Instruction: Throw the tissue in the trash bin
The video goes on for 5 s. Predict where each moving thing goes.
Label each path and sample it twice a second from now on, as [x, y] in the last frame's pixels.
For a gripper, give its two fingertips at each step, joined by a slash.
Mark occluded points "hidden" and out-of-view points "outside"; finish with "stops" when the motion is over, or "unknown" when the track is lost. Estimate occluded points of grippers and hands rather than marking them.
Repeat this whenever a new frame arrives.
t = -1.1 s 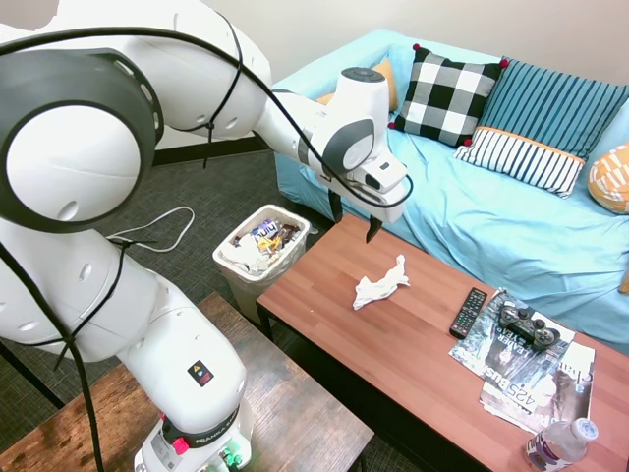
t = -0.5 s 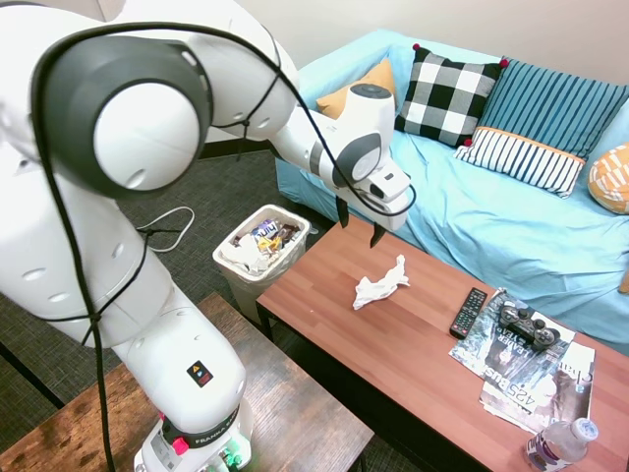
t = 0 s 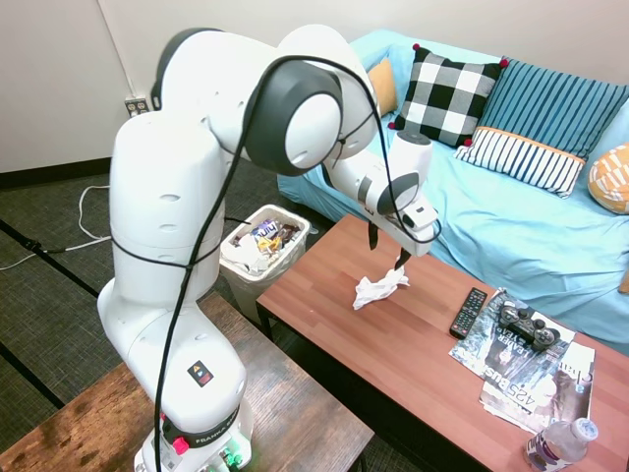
crumpled white tissue: [381, 284] [381, 284] [381, 284] [381, 284] [381, 285] [380, 287] [343, 268] [302, 247] [268, 229] [270, 232] [272, 233]
gripper: [396, 265]/[374, 246] [401, 278]/[381, 260] [401, 286]/[382, 269] [400, 291]/[382, 274] [397, 287]/[386, 276] [394, 281]/[390, 277] [371, 239]/[371, 238] [314, 208]/[314, 208] [271, 214]/[271, 214] [271, 217]/[271, 217] [279, 213]/[271, 212]

